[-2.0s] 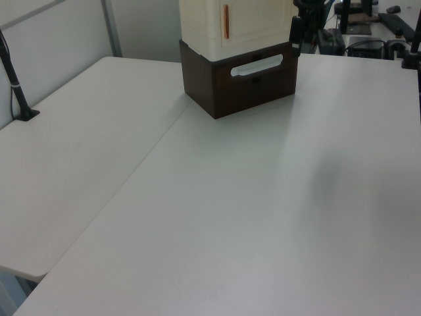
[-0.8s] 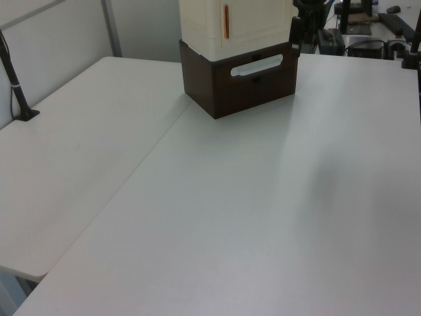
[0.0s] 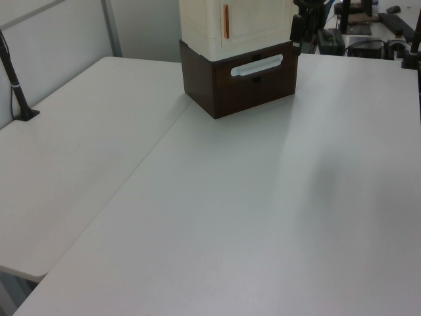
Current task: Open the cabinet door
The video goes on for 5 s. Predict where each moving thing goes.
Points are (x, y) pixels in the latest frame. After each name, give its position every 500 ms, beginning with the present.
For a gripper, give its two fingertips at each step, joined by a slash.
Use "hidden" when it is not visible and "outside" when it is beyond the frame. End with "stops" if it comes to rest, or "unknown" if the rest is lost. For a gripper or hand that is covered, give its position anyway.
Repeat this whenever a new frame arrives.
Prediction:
gripper: (306, 42)/(296, 54) (303, 18)/(292, 30) outside outside (239, 9)/(227, 18) (235, 8)/(224, 14) (231, 11)/(221, 13) (228, 7)/(222, 8) (227, 8)/(224, 9) stops

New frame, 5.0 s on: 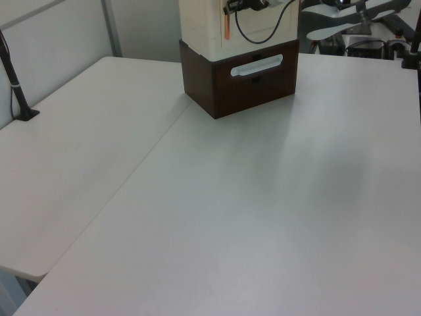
cream cabinet door with orange handle: (257, 18) (259, 19) (263, 20) (265, 21) (266, 22) (267, 22) (268, 22) (270, 23) (285, 25) (302, 24) (312, 22)
gripper: (228, 9)/(225, 10) (233, 12)/(230, 12) (244, 17)/(240, 18) (275, 31)/(254, 36) (285, 16)/(257, 11) (268, 4)/outside (267, 5)/outside (278, 5)/outside (292, 14)/(264, 9) (317, 13)/(289, 14) (326, 4)/(300, 5)

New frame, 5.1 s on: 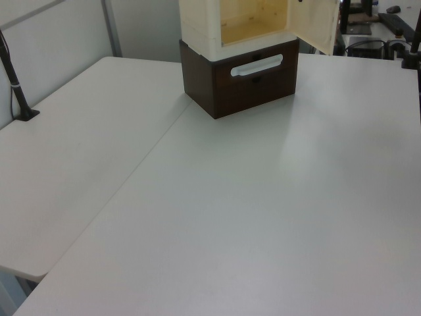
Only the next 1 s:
gripper: outside outside (339, 2)/(323, 9)

